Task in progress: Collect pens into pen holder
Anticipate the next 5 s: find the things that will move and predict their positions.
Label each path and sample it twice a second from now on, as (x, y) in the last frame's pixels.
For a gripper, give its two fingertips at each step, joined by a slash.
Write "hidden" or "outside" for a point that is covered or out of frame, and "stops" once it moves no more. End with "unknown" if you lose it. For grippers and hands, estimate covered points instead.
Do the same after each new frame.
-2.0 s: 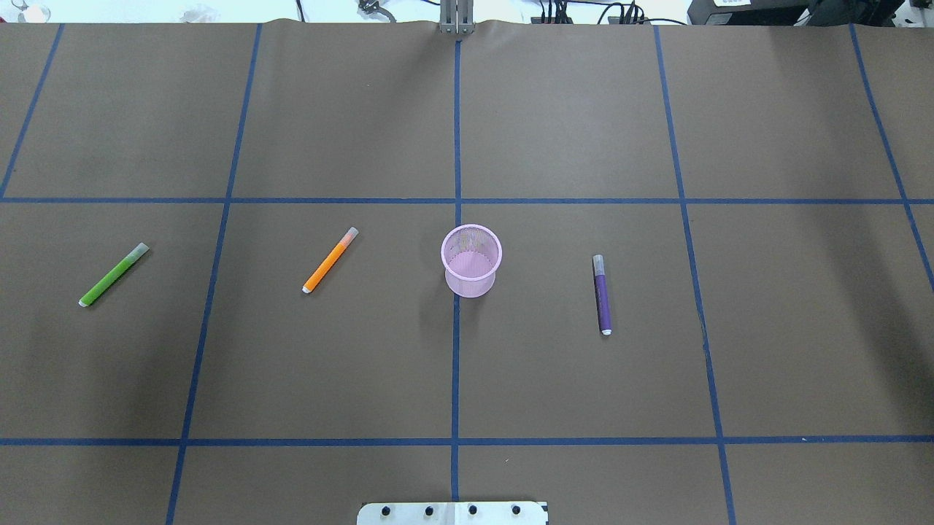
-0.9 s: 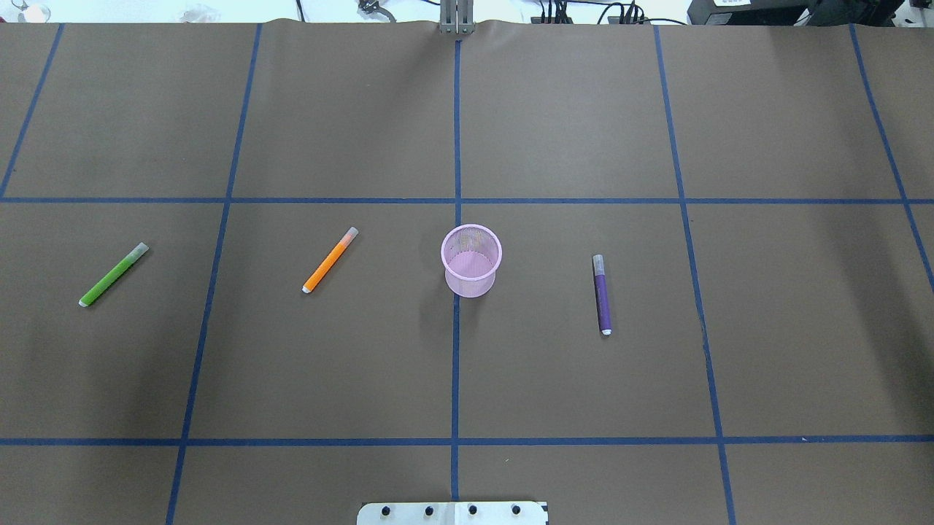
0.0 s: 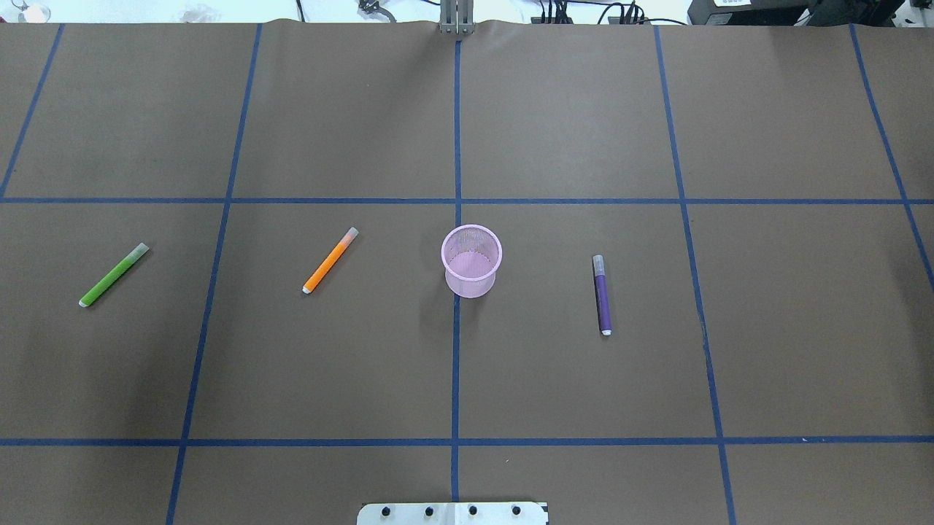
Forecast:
yellow pen: hidden hidden hidden hidden hidden hidden hidden hidden hidden (868, 208) (751, 199)
robot's right gripper: outside outside outside outside outside outside outside outside outside (872, 189)/(882, 188) (743, 181)/(752, 183)

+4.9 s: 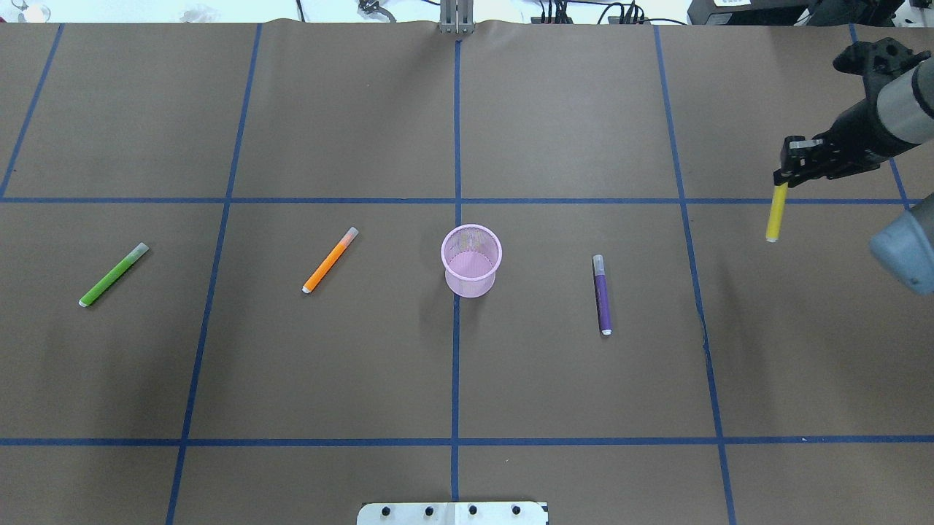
yellow pen: (781, 200) (651, 194) (566, 185) (532, 198) (499, 211) (470, 243) (469, 252) stops
robot's left gripper: outside outside outside outside outside outside outside (11, 195)/(51, 217) (90, 255)/(121, 281) (97, 258)/(125, 291) (106, 250)/(134, 282)
robot's right gripper: (777, 182)/(786, 183) (643, 176)/(653, 180) (564, 166)/(573, 170) (521, 177)/(531, 181) (493, 197)/(503, 200) (481, 202)/(503, 209) (486, 179)/(542, 198) (616, 145)/(669, 167) (745, 167)/(796, 183) (780, 188)/(830, 201) (784, 191)/(834, 204)

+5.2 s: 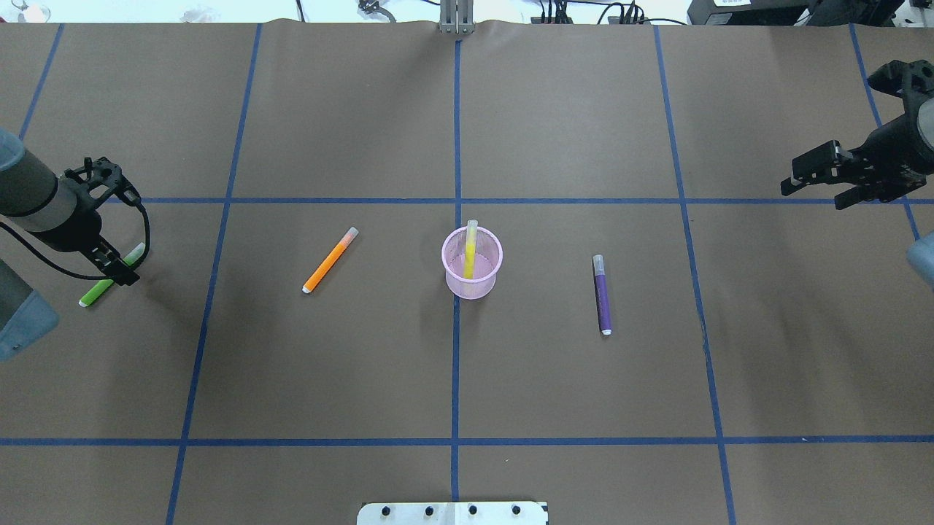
green pen: (114, 276) (114, 276) (113, 275) (116, 258) (164, 219) (293, 191) (419, 165) (477, 201) (494, 220) (492, 235) (483, 257)
robot's left gripper: (107, 250)/(134, 280) (107, 256)/(130, 280) (111, 262)/(126, 278) (112, 258)/(117, 263) (162, 203)/(168, 210) (294, 159)/(300, 166) (424, 159)/(431, 168) (474, 194)/(482, 202) (489, 214)/(496, 222) (491, 219)/(498, 227) (475, 203)/(504, 233)
robot's right gripper: (784, 191)/(834, 204) (784, 191)/(834, 204) (784, 192)/(834, 204) (782, 190)/(833, 203) (782, 186)/(832, 199) (781, 182)/(832, 195) (776, 179)/(827, 191) stops

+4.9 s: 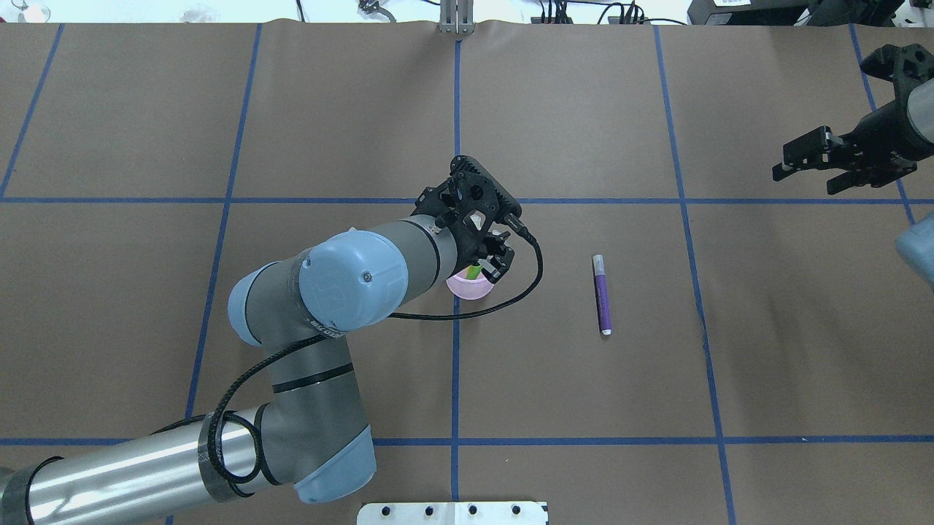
robot's left gripper: (479, 208)/(504, 233) (417, 174)/(463, 217) (261, 180)/(313, 214) (162, 185)/(222, 209) (135, 196)/(196, 213) stops
robot's right gripper: (775, 176)/(826, 189) (715, 180)/(766, 193) (630, 237)/(682, 246) (592, 284)/(643, 289) (583, 291)/(627, 292) (583, 286)/(619, 286) (591, 287)/(612, 287) stops

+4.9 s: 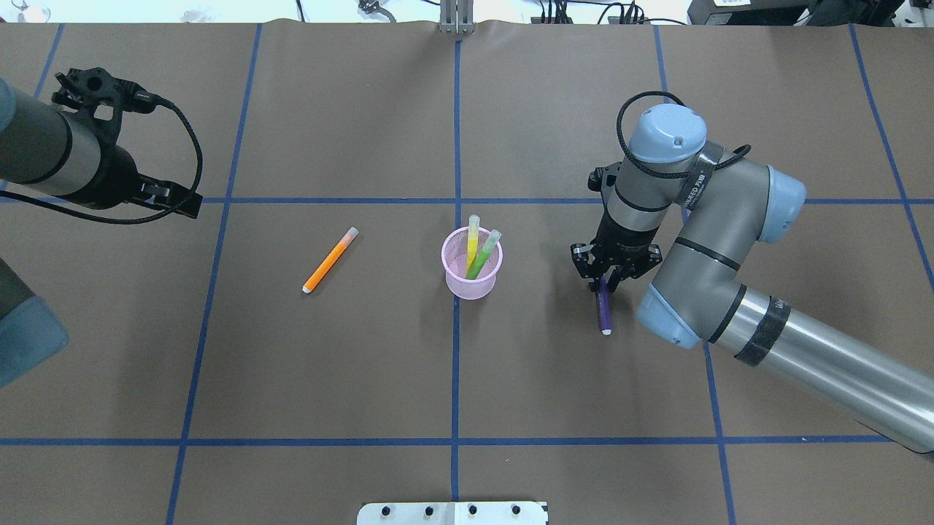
purple pen: (601, 295) (597, 288) (574, 250) (544, 214) (518, 217) (498, 231) (480, 245) (476, 252) stops
robot's left gripper: (132, 196)/(195, 210) (131, 194)/(194, 209) (132, 190)/(194, 205) (133, 191)/(196, 206) (133, 191)/(196, 206) (134, 192)/(196, 207) (135, 193)/(197, 207) (158, 187)/(219, 201) (231, 198)/(285, 210) (293, 225)/(336, 245) (323, 232)/(352, 256)
robot's right gripper: (591, 289)/(610, 289) (590, 284)/(600, 284) (567, 242)/(578, 243) (543, 196)/(554, 200) (516, 202)/(527, 207) (491, 211)/(502, 216) (480, 221)/(500, 228) (474, 205)/(533, 226) (583, 175)/(643, 187) (699, 181)/(757, 185) (748, 187)/(805, 187)

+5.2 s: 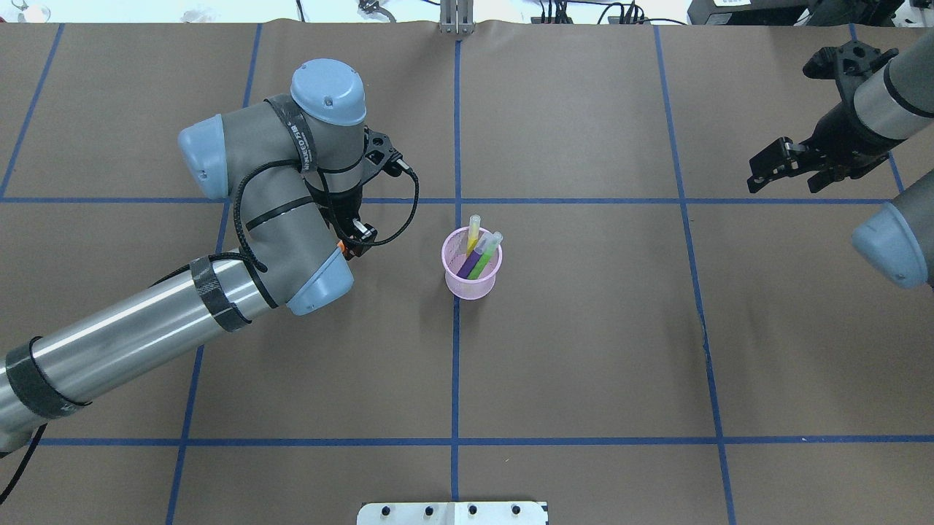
orange pen: (330, 260) hidden hidden hidden hidden (374, 211) (407, 190) (457, 180) (475, 211) (482, 233) (483, 252)
robot's left gripper: (325, 234)/(350, 255) (323, 239)/(346, 260) (325, 247)/(346, 266) (324, 249)/(343, 266) (329, 254)/(335, 260) (351, 225)/(358, 230) (406, 179)/(414, 184) (454, 171)/(463, 175) (472, 219)/(481, 223) (479, 233)/(488, 238) (467, 223)/(493, 237)

